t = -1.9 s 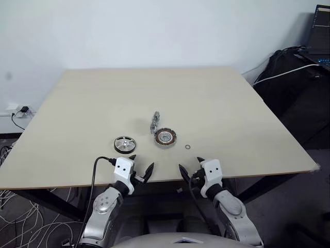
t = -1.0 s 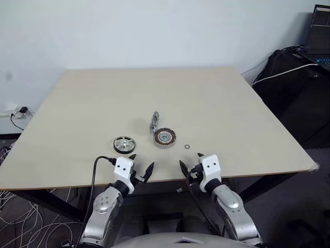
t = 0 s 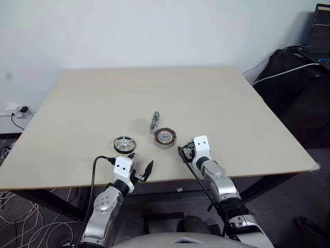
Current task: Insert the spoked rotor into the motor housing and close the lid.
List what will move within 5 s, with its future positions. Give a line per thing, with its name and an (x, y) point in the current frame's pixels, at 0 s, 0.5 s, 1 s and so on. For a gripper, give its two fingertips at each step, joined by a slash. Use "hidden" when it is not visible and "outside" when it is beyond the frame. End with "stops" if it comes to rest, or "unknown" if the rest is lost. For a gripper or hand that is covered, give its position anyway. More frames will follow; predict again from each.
small metal ring: (188, 147) (188, 147) (179, 138) (170, 138) (164, 137) (163, 137) stops
right gripper: (178, 146)/(193, 141) (185, 147)/(189, 145) (177, 137)/(180, 136) (168, 138)/(171, 136) (163, 138)/(166, 136) (161, 138)/(164, 136) (160, 138)/(164, 136) (161, 134)/(166, 131) (160, 136)/(163, 134) stops

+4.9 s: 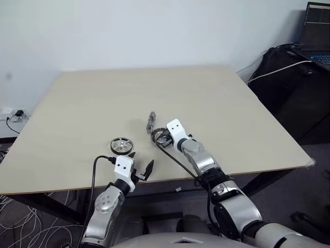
spoked rotor: (122, 146) (122, 146) (122, 146) (122, 146) (122, 146) (123, 145) (124, 145) (125, 144) (126, 143) (126, 142) (131, 140)
left gripper: (136, 152)/(154, 160) (136, 152)/(154, 159) (136, 152)/(154, 160) (136, 152)/(154, 160) (136, 152)/(154, 160) (124, 153)/(142, 154) (114, 151)/(129, 146) (115, 150)/(128, 142) (119, 149)/(129, 141) (124, 148)/(129, 141) (129, 147)/(130, 144)
right gripper: (160, 137)/(162, 136) (160, 137)/(162, 136) (160, 137)/(162, 136) (160, 137)/(162, 136) (159, 136)/(162, 135) (161, 142)/(163, 141) (168, 148)/(170, 147) (172, 150)/(174, 149) stops

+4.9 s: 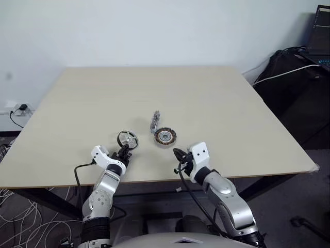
spoked rotor: (127, 141) (143, 140) (159, 139) (163, 135) (165, 132) (171, 129) (173, 124) (169, 127) (168, 129) (168, 132) (168, 133)
left gripper: (126, 147)/(127, 144) (140, 146)/(142, 144) (154, 146)/(156, 144) (159, 141)/(161, 138) (162, 138)/(163, 135) (168, 134)/(170, 131) (170, 129)/(171, 127) (166, 131)/(167, 128) (165, 134)/(167, 132) (165, 137)/(167, 134) (160, 142)/(163, 140)
right gripper: (173, 149)/(175, 148) (175, 152)/(177, 151) (177, 154)/(179, 153) (179, 154)/(181, 153) (180, 154)/(182, 153) (181, 154)/(182, 153) (181, 154)/(183, 153) (181, 154)/(183, 153) (181, 154)/(183, 153) (181, 154)/(183, 153) (183, 151)/(185, 150)

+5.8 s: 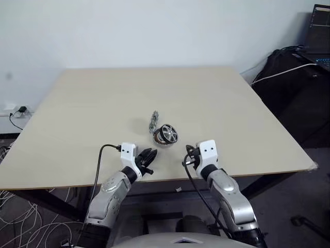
spoked rotor: (169, 134) (169, 134) (169, 134) (167, 133) (165, 133) (162, 135) (159, 137) stops
motor housing with lid: (163, 131) (163, 131) (163, 131) (162, 131) (160, 131) stops
left gripper: (152, 148)/(157, 149) (153, 145)/(154, 145) stops
right gripper: (186, 146)/(188, 145) (185, 141)/(188, 138) (177, 138)/(181, 135) (174, 138)/(177, 136) (172, 139)/(175, 136) (170, 141)/(173, 138) (166, 141)/(169, 138) (161, 138)/(164, 136) (157, 135)/(160, 133) (157, 138)/(160, 135) (163, 145)/(170, 136)

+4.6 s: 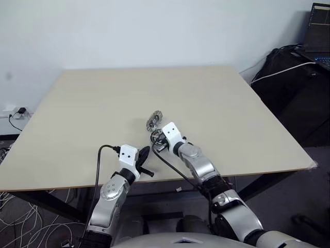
spoked rotor: (160, 137) (160, 137) (161, 137) (161, 137) (162, 137) (165, 138) (176, 142) (175, 145) (172, 147) (168, 147) (168, 147)
motor housing with lid: (158, 131) (159, 131) (160, 131) (160, 131) (160, 131) (164, 135) (177, 138) (179, 139) (176, 142) (171, 142) (171, 142)
right gripper: (157, 139)/(161, 136) (162, 145)/(169, 135) (160, 146)/(168, 133) (160, 147)/(168, 133) (161, 146)/(168, 133) (163, 147)/(171, 134) (170, 149)/(180, 136) (166, 149)/(179, 137) (162, 152)/(176, 141) (151, 150)/(164, 139) (161, 161)/(169, 141)

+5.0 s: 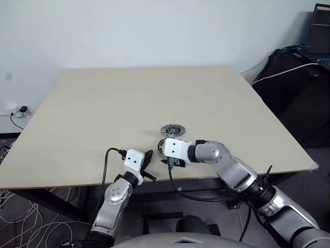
spoked rotor: (168, 147) (169, 147) (169, 147) (170, 147) (170, 147) (174, 144) (178, 144) (181, 149) (174, 148) (167, 149) (170, 149)
motor housing with lid: (171, 142) (172, 141) (172, 141) (172, 141) (174, 142) (181, 142) (186, 143) (188, 150) (182, 146) (171, 145) (174, 146)
right gripper: (161, 161)/(169, 141) (172, 157)/(173, 142) (176, 156)/(175, 144) (178, 155)/(176, 146) (179, 153)/(179, 146) (181, 151)/(183, 142) (180, 151)/(183, 141) (177, 157)/(182, 146) (168, 156)/(174, 144) (151, 157)/(160, 143) (146, 116)/(156, 105)

